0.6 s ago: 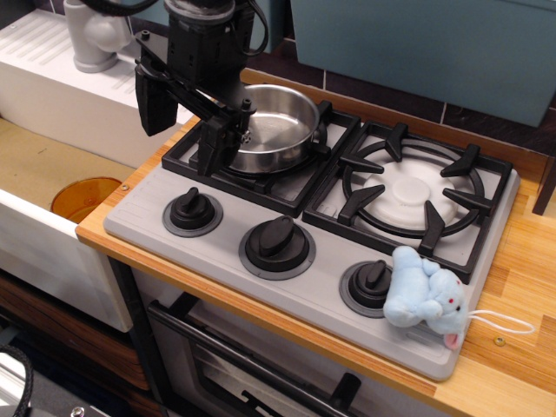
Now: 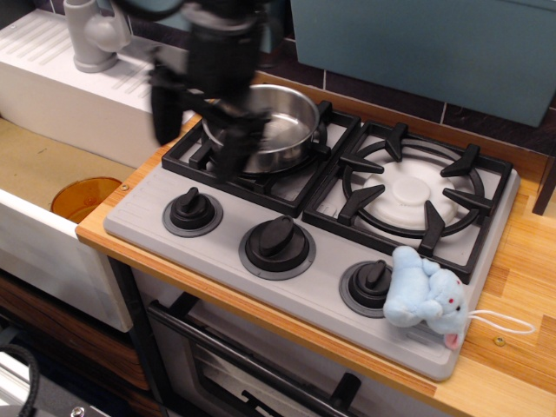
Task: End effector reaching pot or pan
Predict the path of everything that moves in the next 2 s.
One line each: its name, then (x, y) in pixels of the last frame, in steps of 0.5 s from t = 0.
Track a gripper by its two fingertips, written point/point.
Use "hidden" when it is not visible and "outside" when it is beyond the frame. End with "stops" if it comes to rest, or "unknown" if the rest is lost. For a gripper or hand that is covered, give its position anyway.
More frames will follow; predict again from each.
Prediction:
black robot gripper: (168, 141)/(225, 179) (242, 135)/(300, 173) (278, 131)/(334, 168) (290, 137)/(341, 175) (286, 145)/(337, 184)

